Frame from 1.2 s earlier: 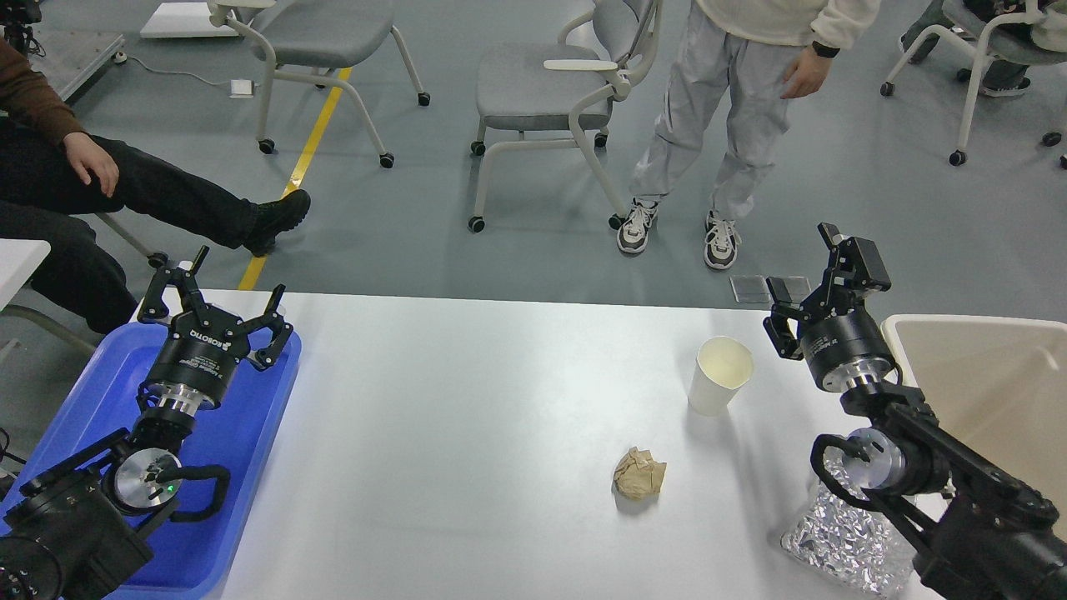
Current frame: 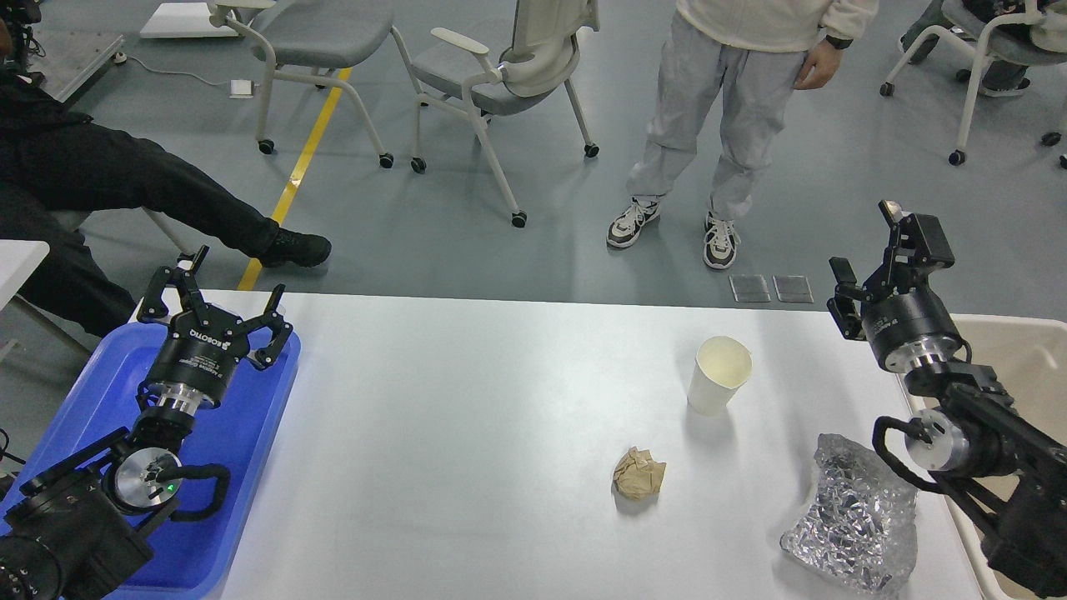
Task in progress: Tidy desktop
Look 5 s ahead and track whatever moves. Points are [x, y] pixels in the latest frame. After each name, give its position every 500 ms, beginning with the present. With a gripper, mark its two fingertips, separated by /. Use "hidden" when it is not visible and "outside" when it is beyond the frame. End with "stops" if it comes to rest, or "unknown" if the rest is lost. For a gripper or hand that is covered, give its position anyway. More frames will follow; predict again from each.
white paper cup: [719, 373] [719, 373] [719, 373] [719, 373] [719, 373] [719, 373] [719, 373] [721, 375] [717, 368] [686, 316] [669, 208]
robot's right gripper: [901, 199]/[853, 250] [817, 220]/[812, 272] [767, 240]/[803, 272] [746, 273]/[795, 282] [731, 321]/[781, 325] [716, 338]/[763, 341] [717, 351]/[761, 354] [726, 367]/[731, 367] [730, 361]/[730, 361] [696, 315]/[696, 315] [678, 203]/[678, 203]

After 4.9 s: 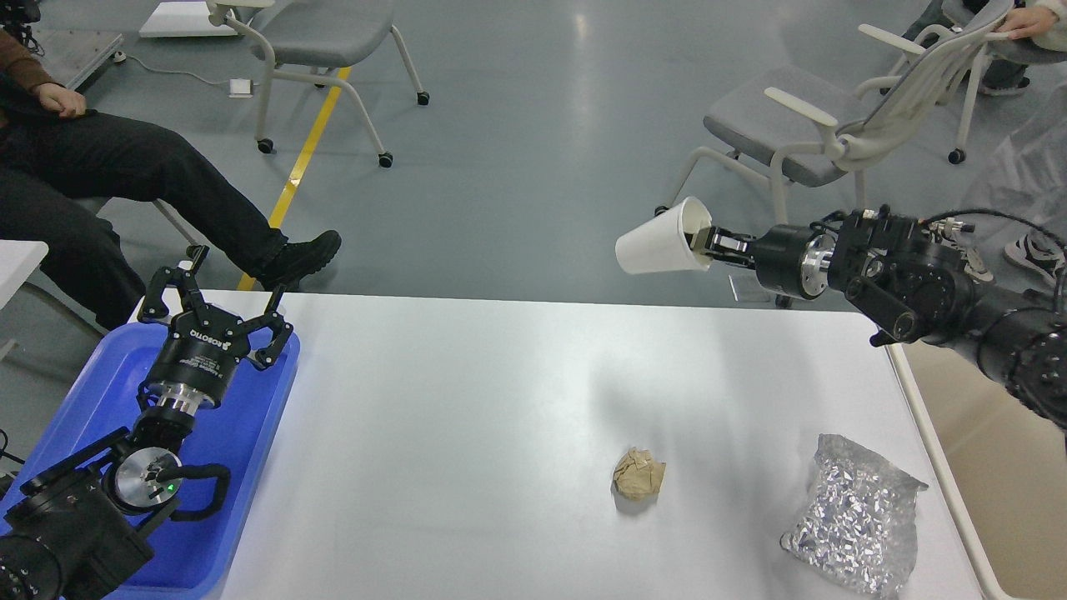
white paper cup: [665, 238] [767, 155] [906, 120] hidden hidden hidden [1042, 455] [1025, 472] hidden hidden hidden
robot's right gripper: [677, 224]/[677, 224] [733, 124]/[733, 124] [920, 107]/[920, 107] outside outside outside outside outside outside outside outside

